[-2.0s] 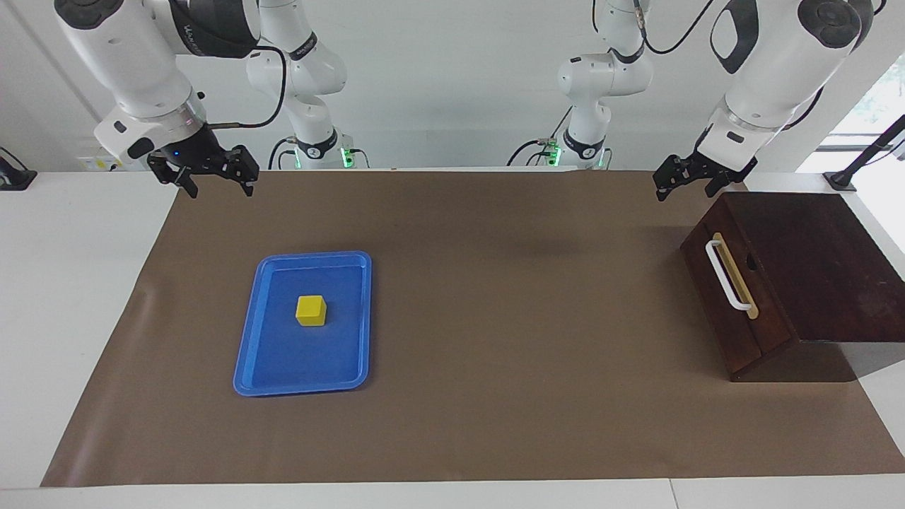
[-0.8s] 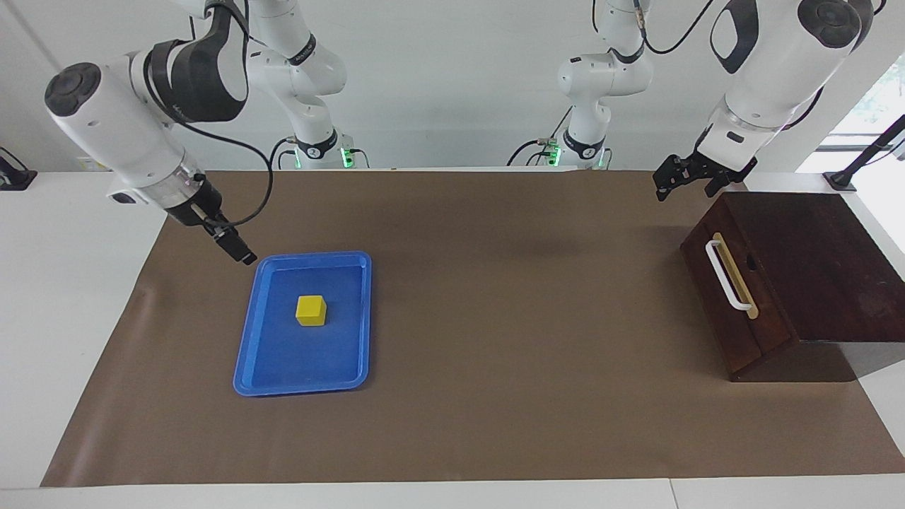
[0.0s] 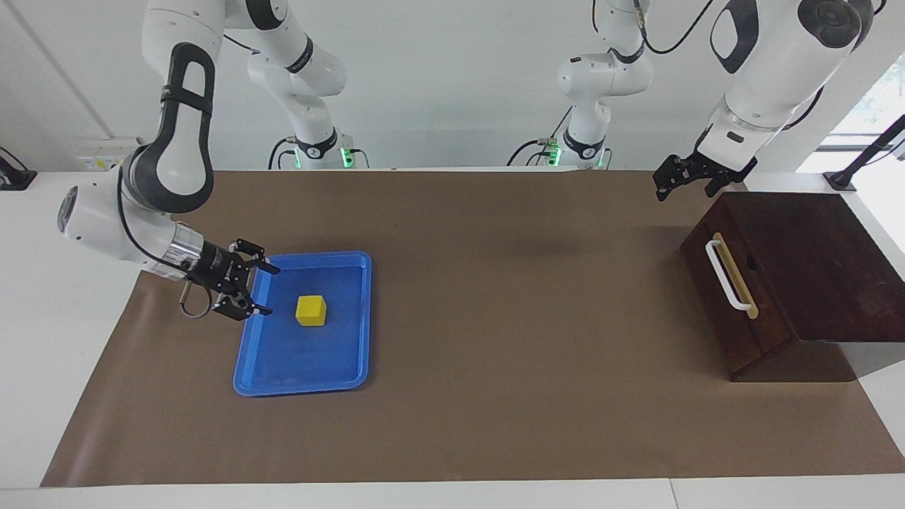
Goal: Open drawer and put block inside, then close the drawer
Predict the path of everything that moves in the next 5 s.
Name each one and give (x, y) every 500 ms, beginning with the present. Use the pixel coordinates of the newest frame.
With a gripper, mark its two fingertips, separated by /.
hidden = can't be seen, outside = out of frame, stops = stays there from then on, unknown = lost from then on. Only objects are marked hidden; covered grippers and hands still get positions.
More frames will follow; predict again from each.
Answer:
yellow block: (311, 310) (311, 310) (311, 310) (311, 310) (311, 310) (312, 310) (312, 311) (319, 311) (364, 308) (430, 295) (494, 279)
wooden drawer with white handle: (778, 279) (778, 279) (778, 279) (778, 279) (778, 279) (778, 279) (778, 279) (778, 279) (778, 279) (761, 279) (725, 279)
robot's left gripper: (663, 197)/(708, 193) (663, 197)/(708, 193) (663, 197)/(708, 193) (663, 197)/(708, 193) (663, 197)/(708, 193) (676, 214)/(724, 208) (687, 252)/(737, 246) (681, 276)/(729, 273) (689, 285)/(736, 282) (668, 291)/(714, 290) (626, 293)/(671, 292)
robot's right gripper: (278, 275)/(271, 312) (294, 282)/(288, 318) (297, 291)/(289, 326) (305, 295)/(296, 329) (306, 296)/(297, 329) (309, 300)/(302, 328) (310, 304)/(305, 324) (309, 302)/(305, 323) (358, 300)/(357, 323) (428, 281)/(430, 304) (491, 269)/(491, 293)

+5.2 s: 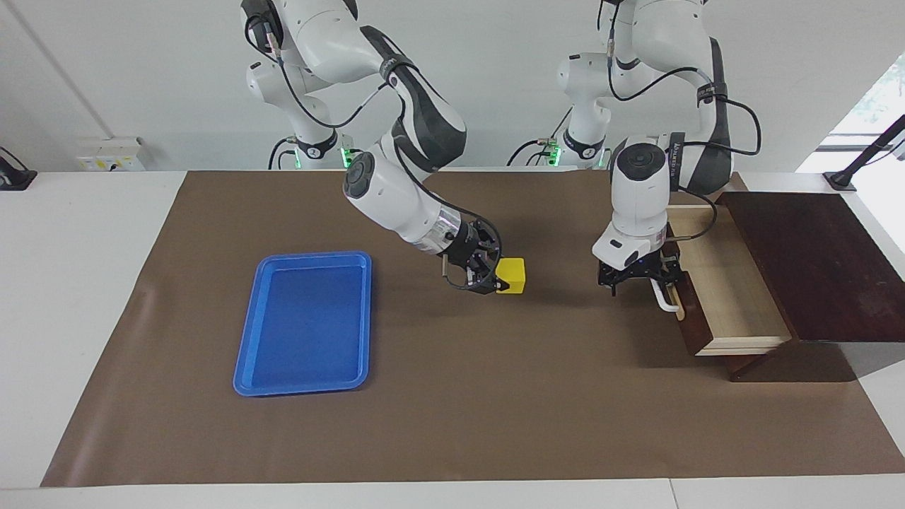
robot's left gripper: (616, 293)/(661, 291) (615, 290)/(659, 286) (606, 279)/(643, 263) (577, 279)/(586, 247) (532, 279)/(533, 245) (524, 295)/(522, 260) (531, 296)/(526, 261) (531, 293)/(526, 266) stops

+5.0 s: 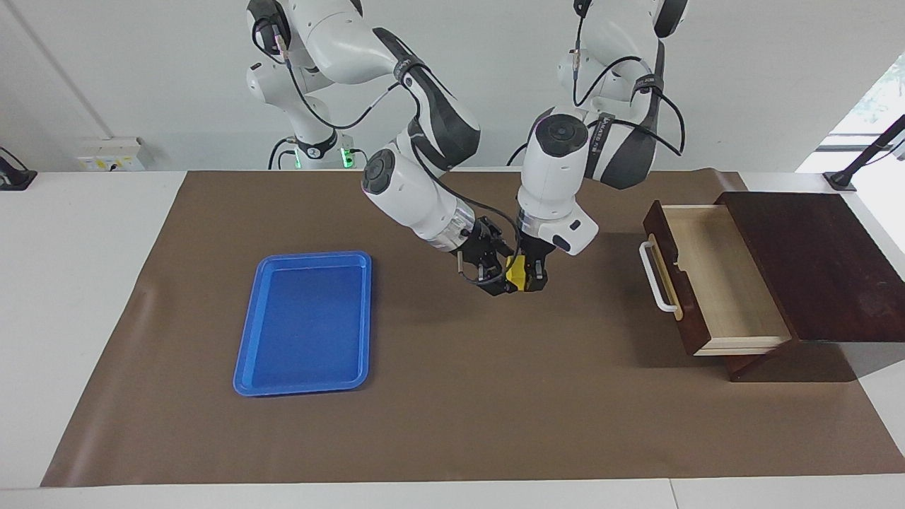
yellow block: (519, 273) (530, 273) (579, 273) (677, 271) (713, 276) (707, 276) (709, 273) (711, 273) (715, 272) (733, 272) hidden
wooden drawer with white handle: (710, 279) (710, 279) (710, 279) (710, 279) (710, 279) (710, 279) (710, 279) (710, 279) (711, 278) (728, 278) (758, 279)
robot's left gripper: (531, 289)/(527, 268) (544, 291)/(539, 269) (580, 290)/(574, 268) (717, 285)/(703, 263) (732, 294)/(721, 272) (719, 292)/(711, 272) (725, 291)/(713, 262) (678, 286)/(666, 249) (668, 293)/(658, 257) (695, 292)/(681, 257) (738, 290)/(719, 255)
robot's right gripper: (511, 258)/(514, 289) (496, 260)/(498, 296) (410, 255)/(417, 292) (296, 230)/(322, 255) (208, 203)/(252, 213) (206, 204)/(255, 204) stops

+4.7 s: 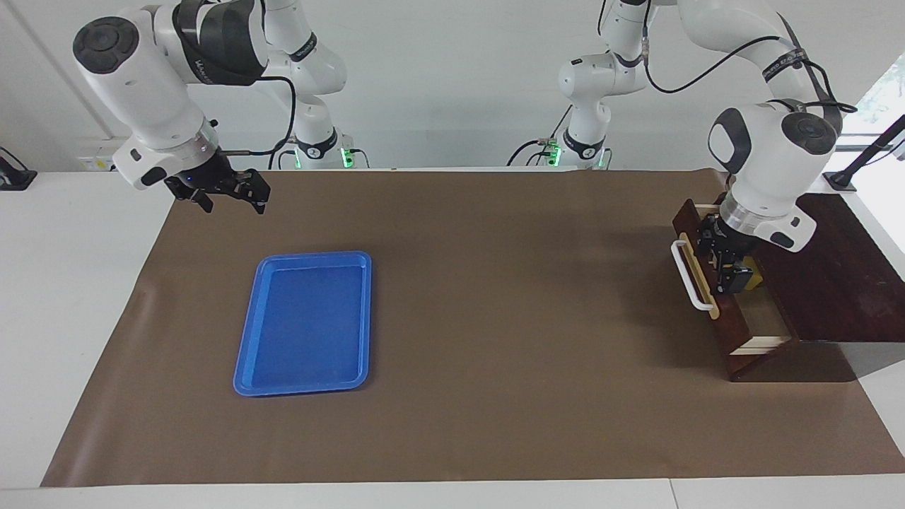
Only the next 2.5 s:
wooden drawer with white handle: (741, 279) (770, 279) (778, 279) stops
robot's left gripper: (719, 291)/(702, 256) (748, 290)/(729, 256) (754, 288)/(736, 254) (737, 259)/(745, 228) (687, 225)/(721, 209) (660, 210)/(702, 205)

